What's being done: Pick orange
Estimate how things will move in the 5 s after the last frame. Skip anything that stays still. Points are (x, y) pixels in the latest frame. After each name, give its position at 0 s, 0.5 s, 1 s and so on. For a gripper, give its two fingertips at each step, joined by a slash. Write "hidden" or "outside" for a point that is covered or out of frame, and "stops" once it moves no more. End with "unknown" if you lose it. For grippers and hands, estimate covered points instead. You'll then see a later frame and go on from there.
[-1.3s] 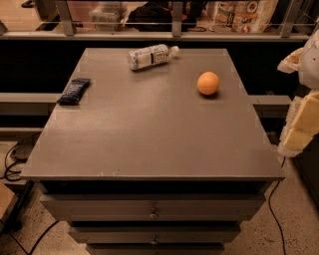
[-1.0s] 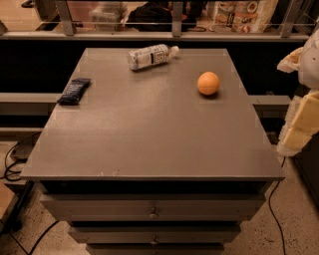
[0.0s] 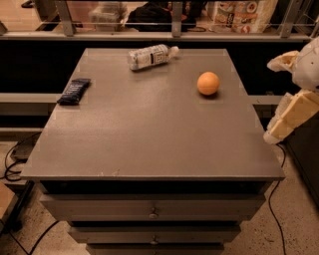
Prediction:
orange: (208, 83) (208, 83) (208, 83) (208, 83) (208, 83) (208, 83) (208, 83) (208, 83) (206, 84) (194, 71) (182, 59)
robot gripper: (267, 139)/(268, 65) (255, 131)/(261, 65) (242, 124)/(254, 64) (228, 118)/(243, 63) (218, 116)/(234, 66) (214, 114)/(230, 66) (203, 111)/(220, 67) (196, 105)/(210, 69) (191, 93)/(201, 73) (178, 82)/(191, 61) (166, 71)/(180, 48)

